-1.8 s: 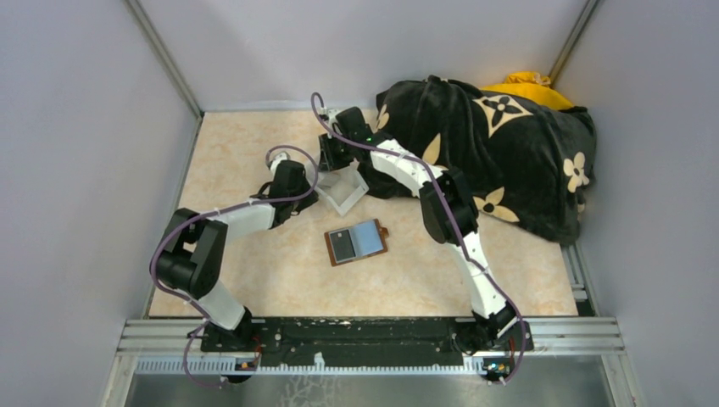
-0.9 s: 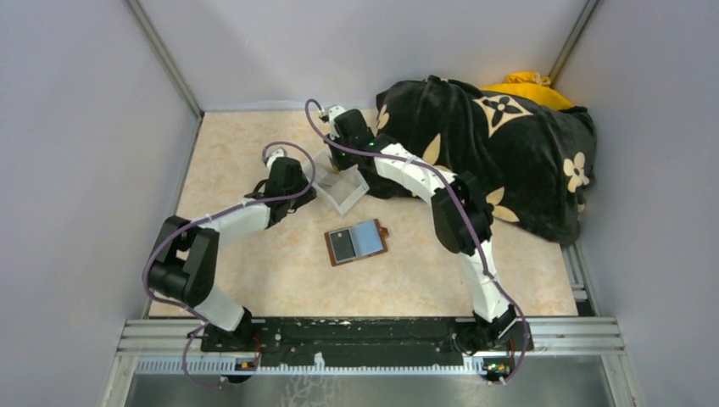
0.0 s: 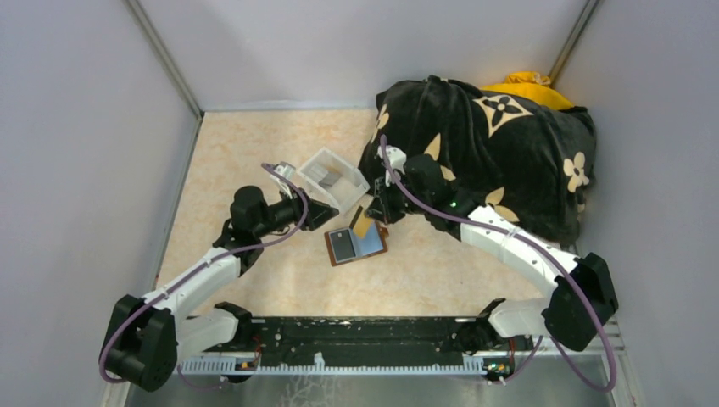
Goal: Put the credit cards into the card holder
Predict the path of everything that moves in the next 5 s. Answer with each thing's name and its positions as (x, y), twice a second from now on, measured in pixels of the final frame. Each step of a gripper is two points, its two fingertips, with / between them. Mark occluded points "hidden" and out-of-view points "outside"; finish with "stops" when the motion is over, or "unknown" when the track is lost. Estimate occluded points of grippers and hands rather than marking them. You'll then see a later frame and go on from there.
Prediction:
gold credit card with black stripe: (361, 223) (360, 245) (360, 243) (359, 238) (347, 237) (346, 238) (348, 239) (349, 239) (349, 242) stops
robot's left gripper: (330, 206)/(337, 210) (353, 231)/(357, 238) (357, 240)/(357, 241) (353, 236)/(353, 236) (339, 237)/(339, 237) (346, 235)/(346, 235) (346, 236)/(346, 236) (348, 238)/(348, 238) (347, 242)/(347, 242) stops
robot's right gripper: (366, 213)/(366, 213) (366, 232)/(366, 232) (366, 231)/(366, 231) (372, 221)/(378, 219) (380, 221)/(385, 220) (380, 230)/(382, 230) (376, 234)/(378, 233) stops

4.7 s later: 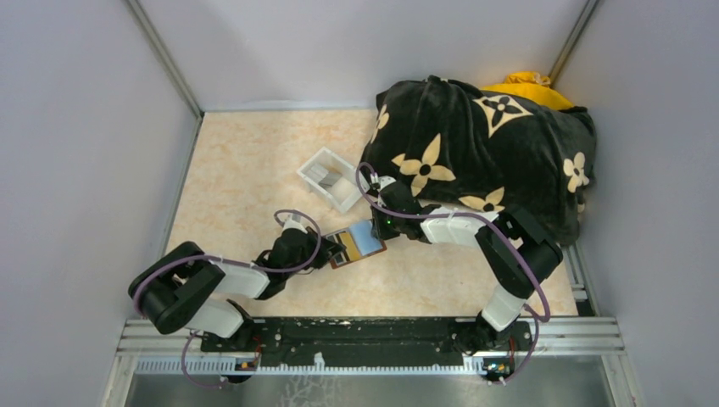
robot's left gripper: (344, 246)/(344, 246) (345, 243)/(345, 243) (346, 243)/(346, 243) (345, 243)/(345, 243) (346, 243)/(346, 243) (347, 244)/(347, 244) (347, 245)/(347, 245) (348, 242)/(348, 242) (349, 241)/(349, 241) (355, 239)/(355, 239) (358, 239)/(364, 235)

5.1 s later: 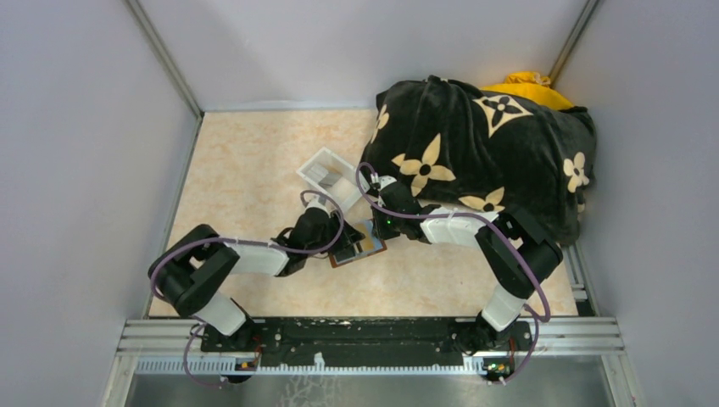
robot's left gripper: (356, 239)/(363, 235) (351, 240)/(363, 236) (344, 241)/(358, 237) (345, 236)/(345, 236) (348, 236)/(348, 236) (352, 237)/(352, 237) (352, 235)/(352, 235) (340, 230)/(344, 230) (319, 248)/(333, 244) (321, 250)/(337, 245) (326, 247)/(342, 242)
robot's right gripper: (373, 233)/(375, 232) (373, 233)/(375, 232) (373, 234)/(375, 233) (373, 234)/(375, 233) (373, 234)/(375, 233) (373, 234)/(375, 233) (372, 235)/(377, 233) (368, 235)/(376, 232) (375, 238)/(389, 233) stops

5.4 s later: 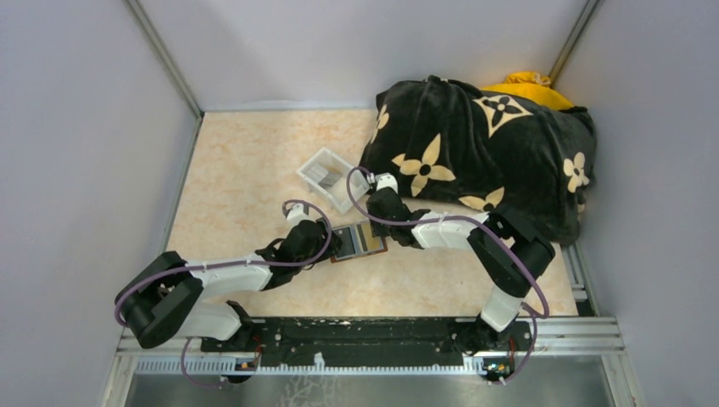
brown leather card holder: (357, 241) (362, 238) (367, 236) (370, 234) (368, 234) (368, 237) (365, 232) (369, 234) (375, 235) stops
robot's left gripper: (328, 247)/(343, 241) (328, 246)/(343, 241) (328, 246)/(343, 240) (332, 244)/(347, 238) (341, 238)/(354, 230) (351, 261)/(360, 249) (358, 266)/(363, 249) (363, 252)/(361, 230) (367, 254)/(364, 231) (366, 253)/(363, 232) (367, 257)/(367, 249)
robot's right gripper: (375, 225)/(385, 222) (381, 223)/(391, 221) (392, 225)/(395, 224) (398, 233)/(399, 233) (388, 215)/(388, 215) (384, 212)/(384, 212) (374, 200)/(374, 200) (368, 205)/(368, 205) (368, 205)/(369, 205) (366, 207)/(367, 207) (362, 210)/(362, 210)

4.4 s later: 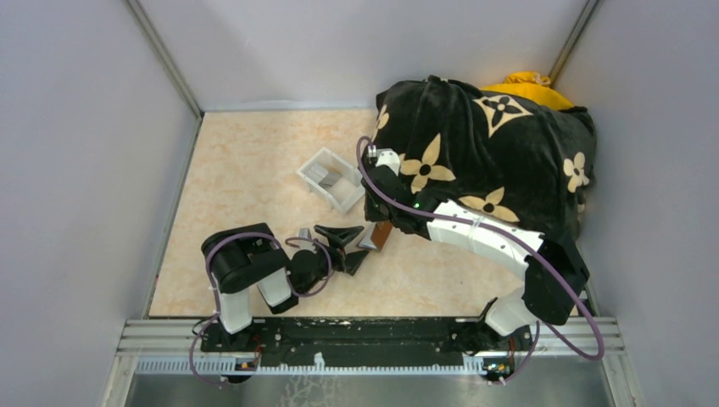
brown leather card holder: (376, 235) (375, 238) (374, 240) (370, 240) (362, 239) (356, 238) (354, 238) stops
robot's left gripper: (366, 253)/(363, 231) (366, 256)/(366, 247) (367, 257)/(367, 254) (355, 257)/(356, 256) stops
robot's right gripper: (367, 206)/(367, 206) (363, 209)/(363, 209) (362, 213)/(362, 213) (355, 216)/(361, 215) (352, 209)/(367, 205) (365, 216)/(387, 214) (372, 230)/(388, 238) (362, 233)/(375, 245) (361, 238)/(373, 250) (357, 239)/(369, 252) (348, 238)/(358, 249)

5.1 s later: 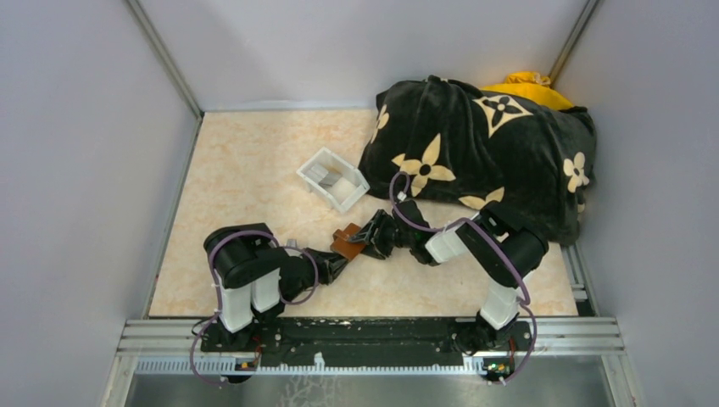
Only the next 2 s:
brown leather card holder: (349, 242) (358, 228) (367, 211) (383, 233) (380, 245)
robot's right gripper: (349, 240)/(356, 248) (349, 235)/(350, 237) (371, 209)/(374, 209) (397, 232)/(400, 230) (372, 242)/(381, 235)

